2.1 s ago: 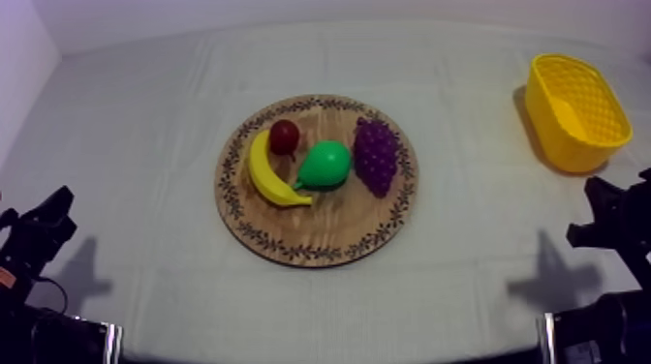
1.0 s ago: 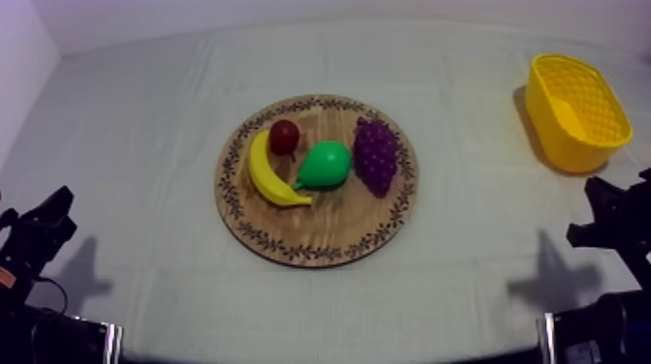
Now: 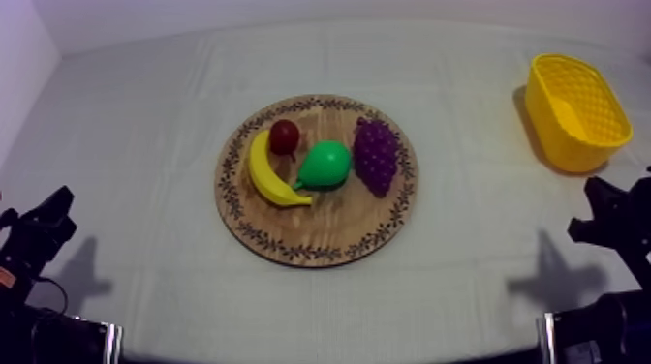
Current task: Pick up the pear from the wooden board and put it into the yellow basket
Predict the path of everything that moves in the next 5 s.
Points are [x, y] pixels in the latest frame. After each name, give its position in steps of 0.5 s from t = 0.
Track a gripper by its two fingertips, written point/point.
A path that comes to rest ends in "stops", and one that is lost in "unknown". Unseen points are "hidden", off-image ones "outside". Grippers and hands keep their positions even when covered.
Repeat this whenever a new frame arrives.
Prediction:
robot's right gripper: [591, 187]/[591, 187] [602, 176]/[603, 176] [614, 85]/[614, 85] outside [462, 26]/[462, 26] [432, 61]/[432, 56] [416, 95]/[421, 49] [404, 128]/[407, 65] [355, 157]/[355, 98] [331, 171]/[335, 120] [331, 178]/[334, 132]

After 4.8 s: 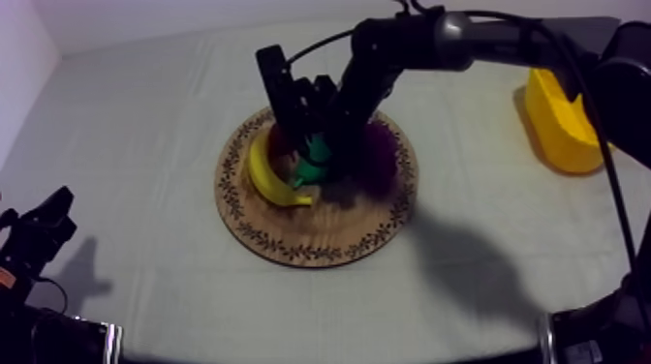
green pear: [322, 162] [322, 162] [363, 66] [388, 8] hidden [605, 81] [592, 104] [578, 126] [575, 133] [573, 136] [573, 138]
robot's right gripper: [332, 178]/[335, 131] [332, 177]/[334, 138] [350, 120]/[361, 80] outside [587, 16]/[622, 24] [582, 82]/[617, 91] [567, 109]/[602, 114] [559, 109]/[599, 114] [573, 100]/[597, 103] [583, 95]/[583, 95] [567, 162]/[567, 162]

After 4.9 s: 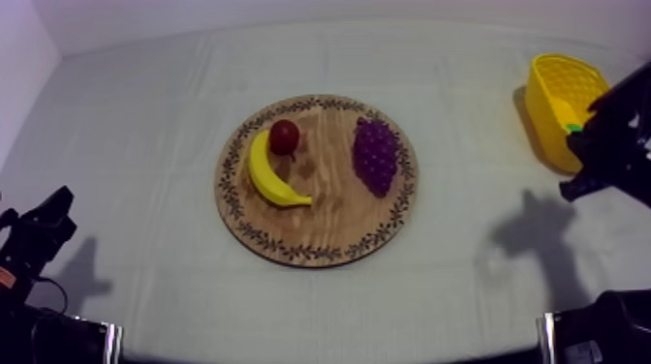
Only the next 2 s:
robot's right gripper: [568, 152]/[569, 152] [569, 183]/[570, 183] [577, 189]/[584, 187] stops

